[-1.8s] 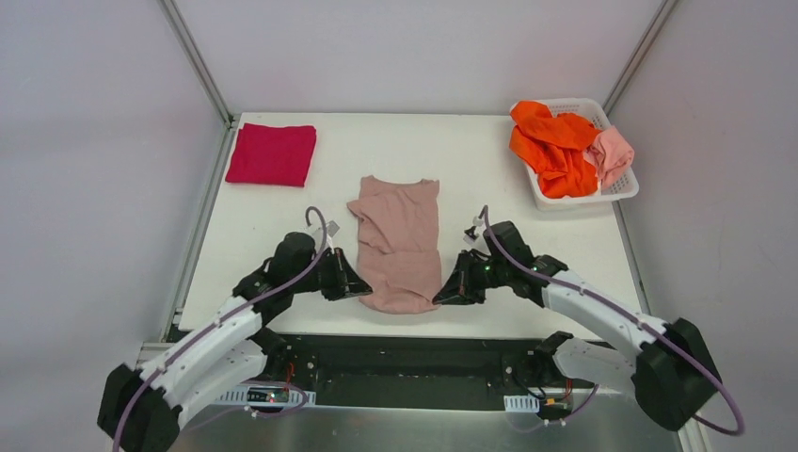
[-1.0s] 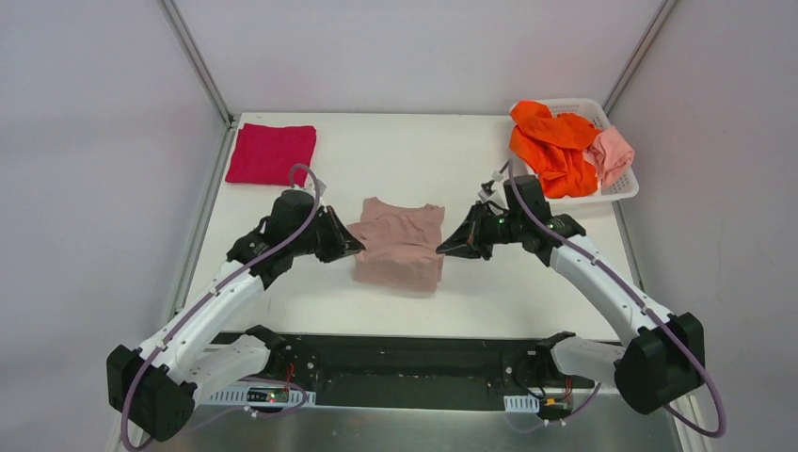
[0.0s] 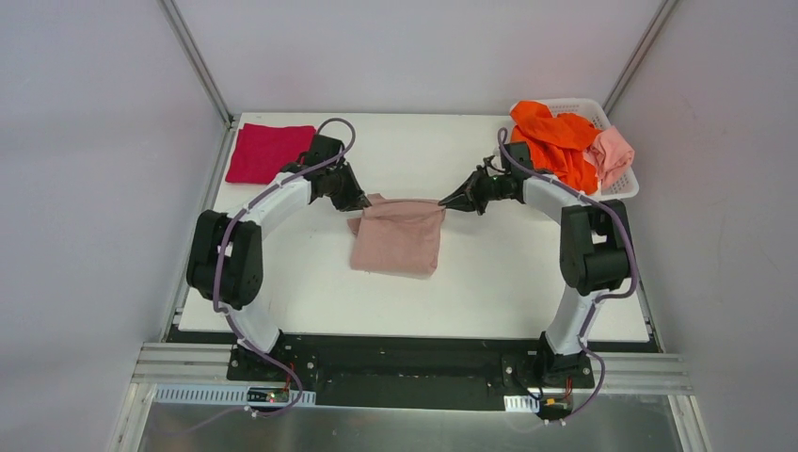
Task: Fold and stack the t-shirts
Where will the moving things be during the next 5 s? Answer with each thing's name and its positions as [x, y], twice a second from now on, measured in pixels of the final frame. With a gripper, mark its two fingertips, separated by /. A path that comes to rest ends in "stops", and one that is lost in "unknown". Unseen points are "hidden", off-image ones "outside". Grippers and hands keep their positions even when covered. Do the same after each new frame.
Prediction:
robot's left gripper: [369, 204]/[370, 204] [351, 197]/[379, 181] [382, 195]/[408, 181] [382, 207]/[406, 190] [376, 194]/[402, 181] [380, 241]/[407, 234] [378, 259]/[403, 251] [359, 234]/[389, 228] [350, 221]/[381, 213] [363, 229]/[392, 221] [380, 230]/[400, 227]
robot's right gripper: [441, 204]/[441, 205] [441, 175]/[458, 200] [392, 226]/[411, 243] [404, 244]/[421, 262] [408, 222]/[425, 239] [411, 174]/[427, 194] [416, 182]/[433, 202] [429, 170]/[452, 187] [467, 219]/[496, 235] [484, 223]/[514, 238] [490, 227]/[521, 243]

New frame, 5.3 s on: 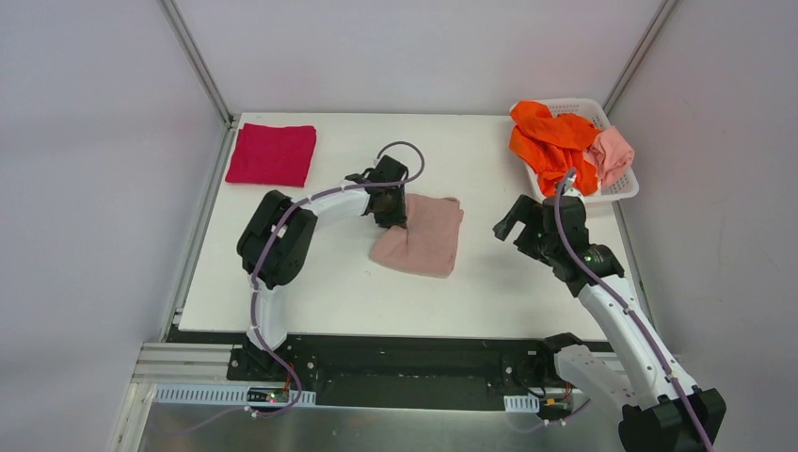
dusty pink t-shirt: [419, 234] [395, 227] [323, 175] [305, 154] [305, 151] [303, 132] [288, 139] [284, 146] [282, 150] stops
robot's left gripper: [399, 228]/[405, 228] [373, 216]/[375, 216] [310, 159]/[312, 160] [291, 133]/[292, 134] [297, 125]/[299, 125] [295, 106]/[297, 107] [277, 114]/[279, 115] [271, 125]/[273, 126] [262, 130]/[269, 130] [241, 129]/[275, 129] [254, 128]/[287, 123]

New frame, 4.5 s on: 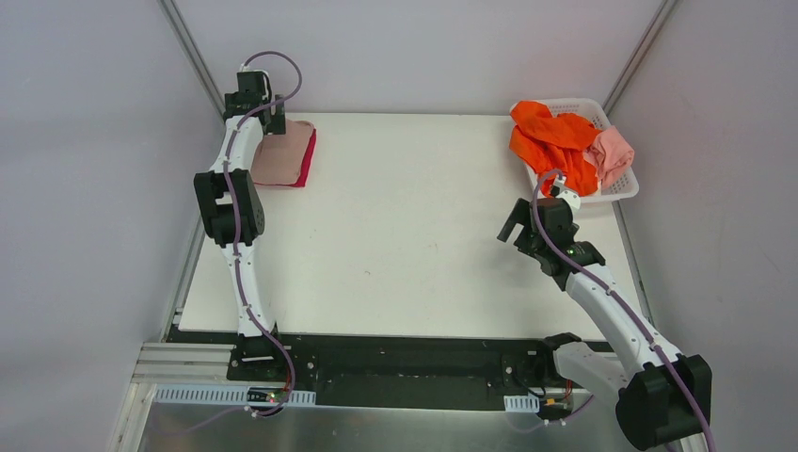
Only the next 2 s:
robot's left gripper: [241, 129]/[275, 129] [255, 127]/[287, 122] [240, 120]/[274, 113] [256, 118]/[287, 108] [247, 138]/[274, 123]

